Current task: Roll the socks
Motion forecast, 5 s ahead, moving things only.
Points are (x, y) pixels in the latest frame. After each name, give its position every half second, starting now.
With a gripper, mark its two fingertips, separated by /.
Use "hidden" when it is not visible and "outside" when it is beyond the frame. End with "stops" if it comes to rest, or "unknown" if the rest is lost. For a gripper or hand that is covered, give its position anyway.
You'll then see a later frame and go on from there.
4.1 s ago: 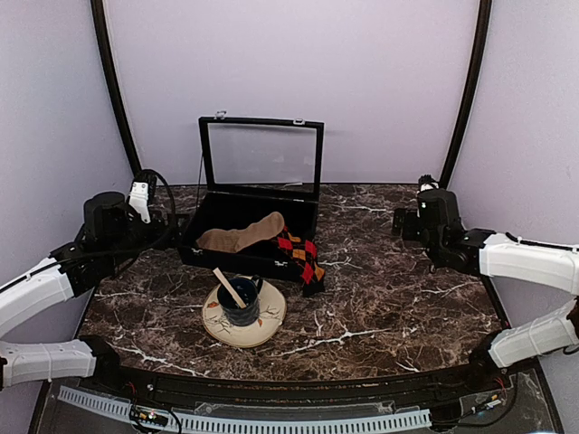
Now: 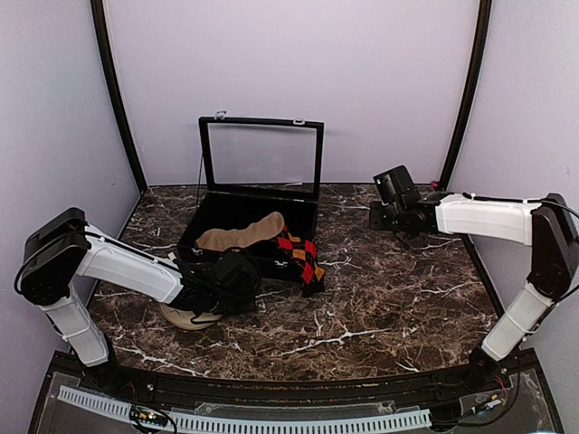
black case with glass lid: (252, 203) (253, 203) (253, 203) (254, 203) (255, 203) (255, 203) (261, 201) (267, 199) (274, 197) (288, 193) (302, 189)
tan ribbed sock: (242, 236) (242, 236) (243, 236) (243, 236) (244, 236) (244, 236) (249, 235) (253, 234) (259, 233) (275, 229) (290, 226)
red and orange argyle sock: (301, 259) (302, 259) (302, 259) (302, 259) (303, 259) (303, 259) (308, 257) (314, 255) (321, 253) (338, 247) (354, 242)
cream patterned plate: (194, 299) (185, 299) (175, 298) (166, 298) (156, 297) (147, 297) stops
dark blue mug: (189, 288) (179, 288) (169, 288) (159, 287) (149, 287) (139, 287) stops
wooden stick: (181, 271) hidden hidden hidden hidden hidden hidden hidden (127, 273) stops
left gripper: (256, 295)/(249, 307) (246, 291)/(239, 303) (237, 286)/(230, 299) (227, 282)/(221, 294) (217, 278)/(211, 290) (207, 274)/(202, 285) (213, 266)/(209, 278) (221, 259)/(218, 270) (229, 252)/(227, 261) (237, 241)/(234, 251) (244, 231)/(241, 241)
right gripper: (372, 207)/(371, 227) (359, 210)/(360, 226) (346, 213)/(350, 226) (333, 216)/(339, 225) (320, 219)/(328, 225) (307, 222)/(318, 224) (309, 221)/(320, 223) (314, 220)/(325, 222) (319, 218)/(330, 220) (333, 214)/(344, 215) (348, 208)/(359, 210)

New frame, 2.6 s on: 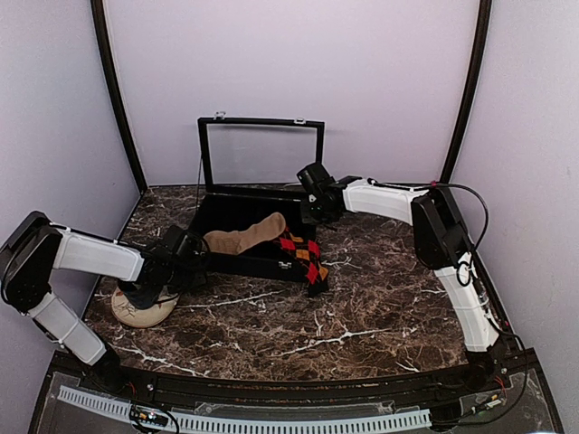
black case with glass lid: (255, 203) (262, 201) (268, 199) (276, 196) (290, 192) (303, 188) (312, 185) stops
tan ribbed sock: (244, 236) (249, 235) (254, 234) (261, 233) (276, 229) (291, 226) (303, 223) stops
red and orange argyle sock: (303, 259) (309, 257) (315, 255) (322, 252) (339, 247) (355, 241) (363, 234) stops
left gripper: (206, 273)/(201, 285) (214, 266)/(210, 277) (222, 258)/(219, 269) (230, 250)/(227, 260) (238, 240)/(235, 250) (244, 232)/(241, 241) (245, 232)/(242, 241) (245, 235)/(242, 244) (245, 241)/(242, 248) (245, 243)/(242, 251) (245, 247)/(242, 254)
right gripper: (306, 222)/(317, 224) (310, 221)/(321, 223) (314, 220)/(325, 222) (320, 218)/(331, 220) (335, 213)/(346, 215) (349, 207)/(360, 209) (358, 197)/(368, 198) (350, 174)/(358, 179) (332, 179)/(340, 187) (329, 191)/(338, 198) (330, 198)/(341, 203)

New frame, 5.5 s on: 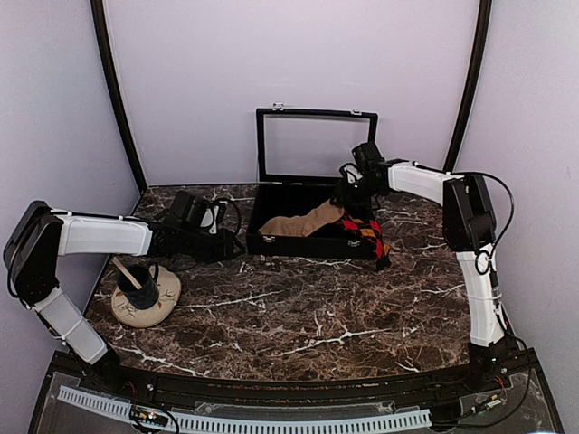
tan ribbed sock: (303, 222) (303, 222) (303, 222) (300, 219) (284, 210) (248, 221) (250, 264) (292, 291) (317, 293) (321, 296) (322, 297)
left gripper: (245, 247)/(242, 254) (245, 247)/(242, 254) (245, 247)/(242, 254) (244, 247)/(242, 254) (231, 243)/(228, 250) (206, 239)/(202, 248) (194, 243)/(189, 253) (219, 260)/(213, 271) (263, 284)/(258, 293) (291, 293)/(286, 302) (292, 296)/(286, 305)
right gripper: (331, 201)/(342, 207) (333, 202)/(340, 206) (333, 203)/(338, 206) (320, 188)/(323, 193) (288, 177)/(292, 184) (246, 183)/(250, 189) (255, 224)/(259, 230) (312, 260)/(316, 267) (354, 265)/(357, 274) (361, 273)/(363, 282) (362, 275)/(363, 284)

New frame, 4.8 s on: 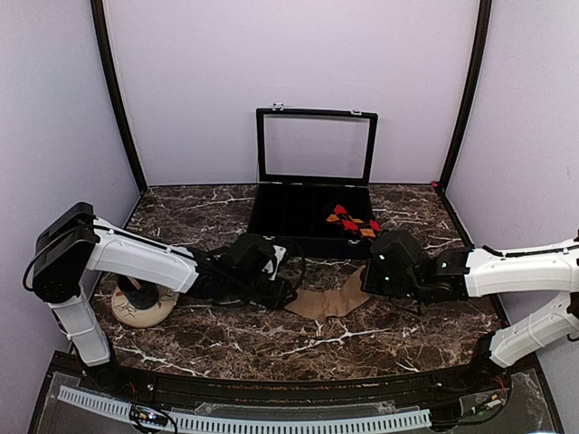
tan ribbed sock: (322, 297) (321, 297) (313, 298) (303, 299) (293, 300) (284, 304) (280, 307) (280, 306) stops
left gripper: (297, 294)/(291, 303) (284, 299)/(279, 308) (277, 302)/(272, 310) (271, 304)/(266, 311) (264, 306)/(260, 313) (247, 301)/(243, 310) (233, 302)/(229, 311) (238, 304)/(234, 312) (260, 303)/(252, 311) (281, 303)/(270, 310) (280, 306)/(259, 316)
right gripper: (362, 275)/(364, 284) (361, 275)/(363, 284) (348, 274)/(350, 281) (332, 272)/(336, 277) (316, 270)/(322, 274) (288, 281)/(294, 285) (258, 290)/(264, 292) (265, 301)/(273, 303) (293, 299)/(301, 302) (321, 297)/(330, 301) (327, 297)/(336, 301)

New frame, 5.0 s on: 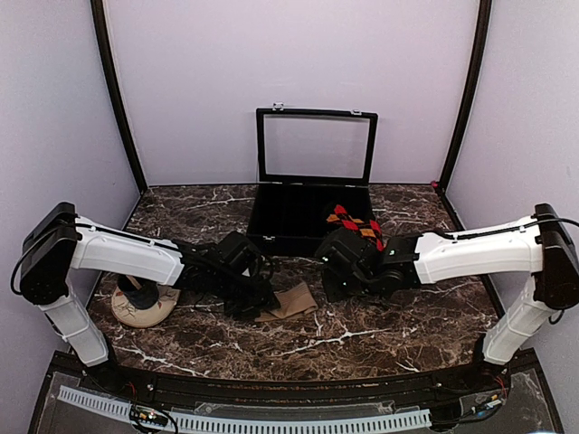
left gripper: (280, 306)/(259, 316) (280, 306)/(262, 316) (278, 307)/(265, 314) (275, 304)/(268, 310) (271, 292)/(266, 297) (265, 287)/(261, 292) (255, 290)/(251, 296) (252, 292)/(249, 299) (252, 295)/(248, 301) stops
right gripper: (327, 297)/(336, 301) (327, 295)/(336, 299) (328, 294)/(337, 298) (328, 294)/(337, 298) (325, 295)/(334, 299) (319, 295)/(328, 299) (311, 293)/(320, 297) (308, 297)/(317, 303) (306, 303)/(315, 311) (304, 307)/(313, 316) (298, 308)/(307, 318)

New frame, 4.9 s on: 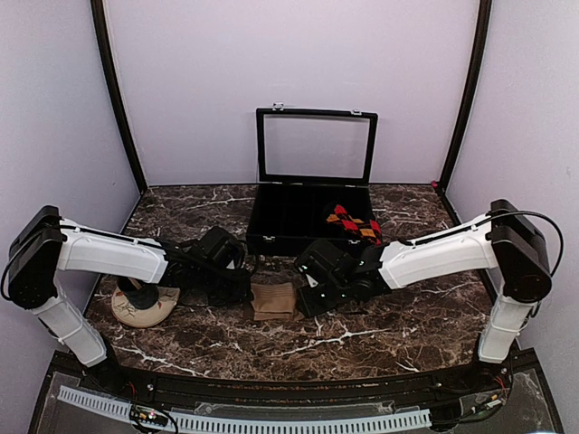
left gripper: (253, 297)/(250, 303) (254, 297)/(250, 304) (255, 298)/(251, 304) (256, 298)/(252, 305) (257, 299)/(253, 306) (257, 303)/(253, 309) (258, 305)/(254, 312) (259, 307)/(255, 314) (256, 308)/(252, 315) (253, 309)/(250, 316) (246, 316)/(242, 322)
right gripper: (299, 307)/(308, 317) (296, 308)/(305, 318) (294, 310)/(303, 320) (294, 312)/(303, 322) (300, 315)/(307, 321) (308, 312)/(315, 317) (302, 299)/(307, 305) (295, 288)/(300, 293) (289, 294)/(295, 299) (283, 300)/(289, 306) (288, 301)/(294, 307)

